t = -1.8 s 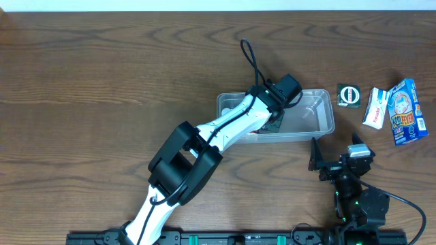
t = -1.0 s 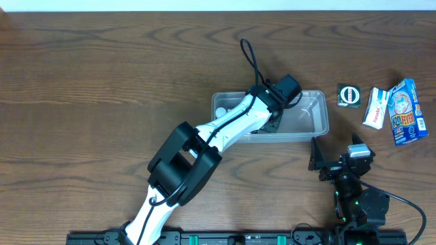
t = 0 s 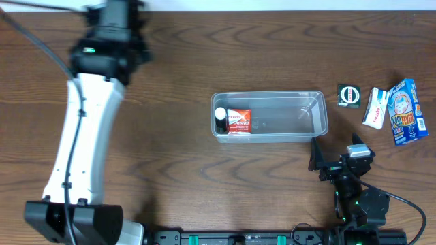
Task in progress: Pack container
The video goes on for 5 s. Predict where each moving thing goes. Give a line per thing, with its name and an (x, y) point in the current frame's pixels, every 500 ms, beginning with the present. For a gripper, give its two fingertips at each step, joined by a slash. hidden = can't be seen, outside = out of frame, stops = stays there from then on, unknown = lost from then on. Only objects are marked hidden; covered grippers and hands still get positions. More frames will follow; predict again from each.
robot's left gripper: (90, 61)/(128, 47) (40, 78)/(76, 56) stops
robot's right gripper: (314, 139)/(350, 135) (314, 139)/(350, 135) (316, 136)/(353, 132) (340, 112)/(383, 110) (365, 96)/(406, 98) (387, 90)/(430, 90) (412, 104)/outside (395, 114)/(433, 114) (399, 114)/(431, 115) (404, 116)/(424, 117) (406, 116)/(422, 117)

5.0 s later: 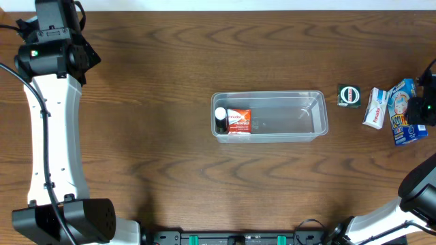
blue KoolFever box: (407, 112) (407, 112) (406, 112) (406, 112) (408, 95) (375, 68) (313, 68) (295, 95) (287, 114) (285, 118) (282, 123)
robot's right gripper: (406, 116)/(422, 117) (402, 114)/(421, 115) (403, 113)/(415, 115) (406, 113)/(413, 114) (424, 99)/(427, 99) (381, 56)/(386, 55) (300, 72)/(301, 70) (296, 92)/(297, 91) (288, 109)/(289, 107) (287, 115)/(287, 113) (284, 120)/(284, 118)

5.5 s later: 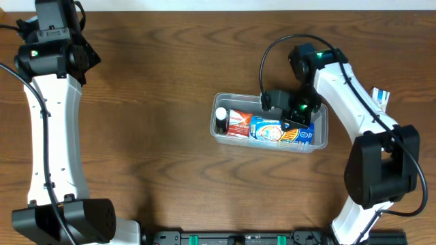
robot's right gripper: (282, 130)/(283, 125) (285, 131)/(288, 117) (287, 117)/(294, 102) (314, 82)/(341, 69) (365, 79)/(405, 84) (381, 90)/(415, 101) (372, 90)/(404, 100) (369, 98)/(398, 108) (367, 105)/(391, 113) (371, 107)/(387, 113) (371, 108)/(386, 113)

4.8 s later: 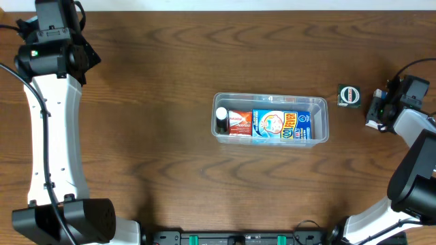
white Panadol box: (378, 110) (378, 111) (377, 112) (377, 112) (378, 112) (379, 113) (381, 94) (331, 92) (281, 91) (284, 105) (287, 116)
robot's right gripper: (371, 108)/(386, 113) (371, 109)/(386, 114) (392, 85)/(410, 90) (375, 98)/(401, 107) (370, 106)/(389, 113) (372, 107)/(385, 112) (374, 84)/(388, 87) (313, 81)/(326, 74) (284, 114)/(293, 100) (283, 133)/(286, 118) (289, 121)/(294, 107)

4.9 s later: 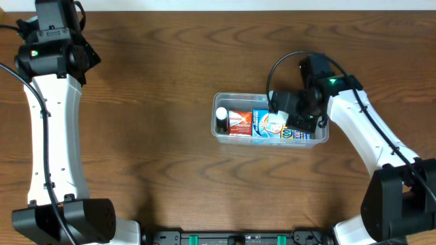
robot's right gripper: (289, 125)/(293, 111) (296, 100)/(308, 86) (358, 78)/(391, 79) (338, 92)/(367, 95) (337, 94)/(358, 96) (338, 95)/(358, 96) (354, 80)/(370, 80) (353, 80)/(371, 82) (348, 81)/(366, 82) (346, 85)/(363, 86) (349, 86)/(360, 87)

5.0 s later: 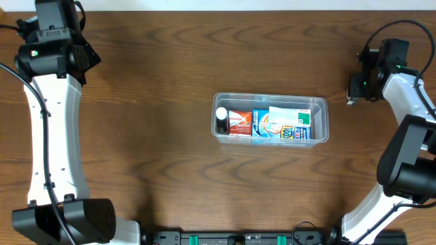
small dark green box: (354, 93) (353, 93) (326, 88) (299, 84) (267, 95) (248, 103) (245, 111) (247, 117) (250, 117) (248, 116) (245, 114)
robot's right gripper: (349, 86)/(360, 87) (352, 87)/(357, 87) (356, 61)/(362, 61) (306, 76)/(313, 76) (262, 92)/(268, 92) (250, 95)/(256, 96) (245, 107)/(251, 108) (246, 114)/(251, 115) (251, 113)/(256, 114) (247, 109)/(252, 110) (246, 107)/(251, 108)

